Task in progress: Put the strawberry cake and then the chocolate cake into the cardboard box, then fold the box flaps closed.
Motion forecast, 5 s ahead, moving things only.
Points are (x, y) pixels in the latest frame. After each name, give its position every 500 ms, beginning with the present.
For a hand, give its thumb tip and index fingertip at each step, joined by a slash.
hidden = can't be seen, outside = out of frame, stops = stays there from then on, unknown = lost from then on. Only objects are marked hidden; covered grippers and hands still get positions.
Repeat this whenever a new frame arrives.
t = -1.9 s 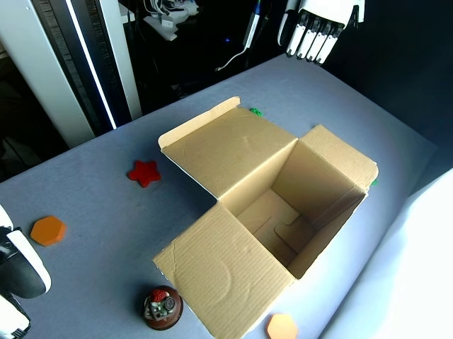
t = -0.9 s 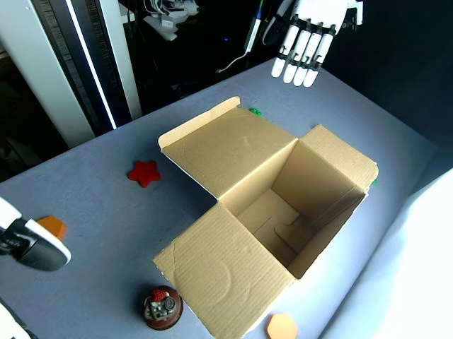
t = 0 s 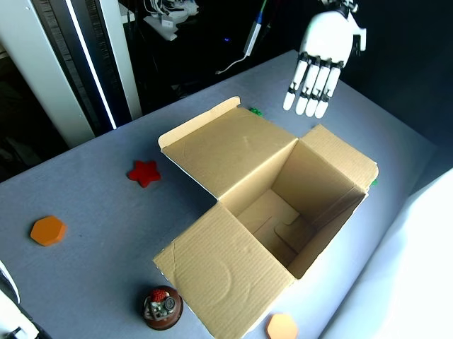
white strawberry cake: hidden hidden hidden hidden hidden hidden hidden hidden hidden (338, 117) (348, 111)
left robot hand: (14, 300)/(53, 338) (17, 297)/(64, 338) (34, 282)/(103, 338) (27, 285)/(93, 338) (23, 276)/(100, 334) (42, 264)/(125, 307) (59, 252)/(147, 279) (67, 244)/(154, 253) (64, 248)/(153, 261) (63, 250)/(151, 264) (62, 251)/(149, 267)
right robot hand: (297, 78)/(287, 107) (297, 105)/(288, 134) (306, 122)/(302, 147) (311, 133)/(313, 155) (318, 140)/(319, 161) (321, 143)/(321, 163) (324, 145)/(324, 163) (325, 145)/(326, 157) (326, 139)/(327, 149) (327, 123)/(331, 133) (336, 111)/(340, 122)

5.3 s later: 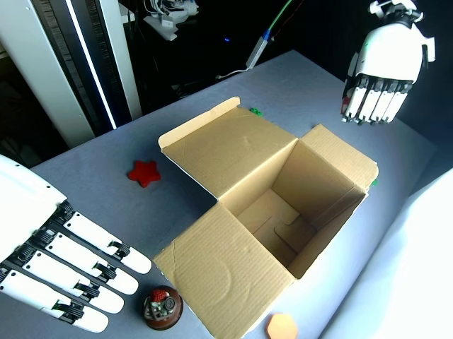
white strawberry cake: (357, 106) (362, 107) (363, 113) hidden hidden hidden hidden (268, 218) (246, 230) stops
left robot hand: (61, 252)/(147, 268) (62, 251)/(149, 266) (61, 252)/(148, 268) (61, 252)/(148, 268) (62, 251)/(150, 266) (62, 251)/(150, 267) (62, 252)/(150, 268) (70, 254)/(148, 286) (98, 260)/(159, 320) (135, 268)/(188, 337) (151, 274)/(202, 338)
right robot hand: (345, 106)/(349, 117) (349, 106)/(352, 119) (345, 109)/(338, 129) (306, 124)/(296, 141) (302, 150)/(292, 168) (288, 162)/(277, 179) (282, 172)/(268, 194) (289, 169)/(274, 206) (305, 137)/(303, 187) (313, 94)/(332, 148) (299, 75)/(316, 125)

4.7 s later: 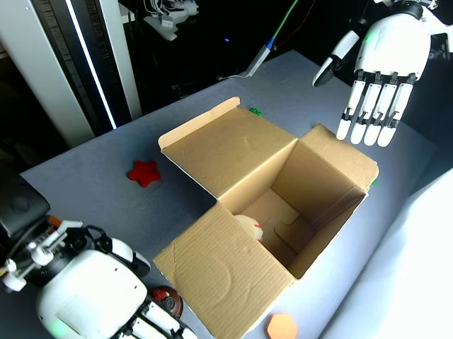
brown chocolate cake: (162, 307) (162, 307) (162, 307) (162, 307) (162, 307) (162, 307) (158, 293) hidden hidden hidden (272, 208)
left robot hand: (147, 270)/(198, 338) (154, 277)/(205, 338) (152, 281)/(204, 338) (155, 280)/(207, 338) (156, 279)/(208, 338) (156, 280)/(200, 337) (157, 278)/(174, 309) (193, 259)/(214, 285) (229, 241)/(255, 262) (261, 221)/(289, 236) (274, 197)/(300, 200)
right robot hand: (316, 84)/(340, 137) (287, 69)/(300, 117) (284, 59)/(305, 105) (273, 52)/(292, 99) (277, 50)/(297, 96) (287, 54)/(311, 100) (290, 56)/(314, 101) (288, 57)/(312, 102) (287, 58)/(310, 104) (287, 61)/(308, 107) (288, 73)/(307, 121)

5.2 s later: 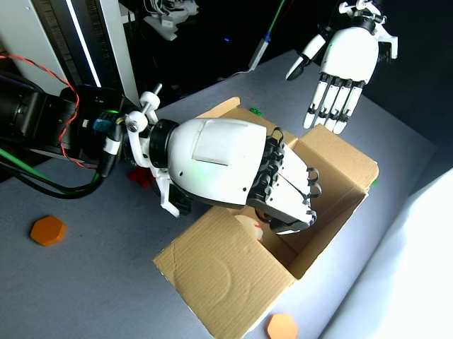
white strawberry cake: (246, 230) (246, 230) (252, 234) (258, 237) (258, 237) (258, 237) (258, 237) (258, 237) hidden hidden hidden
cardboard box: (265, 213) (265, 214) (265, 214) (265, 214) (267, 213) (262, 214) (263, 211) (263, 208) (267, 199) stops
left robot hand: (280, 187)/(304, 185) (294, 182)/(343, 190) (252, 197)/(310, 249) (211, 212)/(276, 307) (124, 292)/(113, 338) (131, 262)/(159, 338) (153, 237)/(184, 318) (175, 213)/(209, 297) (202, 171)/(248, 232) (208, 164)/(257, 227) (194, 172)/(228, 251)
right robot hand: (288, 78)/(306, 126) (289, 88)/(308, 135) (296, 96)/(322, 141) (304, 104)/(336, 147) (311, 99)/(349, 141) (294, 105)/(319, 158) (286, 113)/(306, 167) (278, 121)/(293, 176) (302, 110)/(329, 164) (312, 98)/(342, 148) (285, 91)/(304, 137)

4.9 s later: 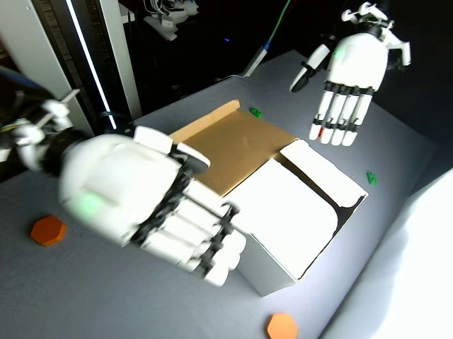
cardboard box: (268, 196) (268, 196) (268, 196) (274, 192) (286, 200) (288, 212) stops
left robot hand: (206, 166)/(243, 244) (144, 198)/(171, 280) (151, 193)/(179, 271) (152, 199)/(175, 286) (151, 204)/(171, 298) (153, 205)/(172, 297) (148, 211)/(174, 297) (138, 220)/(173, 293) (141, 216)/(160, 272) (144, 207)/(153, 246) (147, 197)/(146, 221)
right robot hand: (292, 90)/(313, 138) (258, 91)/(268, 133) (228, 93)/(235, 126) (230, 79)/(248, 111) (255, 87)/(274, 129) (279, 123)/(301, 183) (286, 125)/(307, 182) (292, 95)/(303, 140) (280, 74)/(280, 106) (272, 61)/(273, 84) (265, 48)/(265, 62)

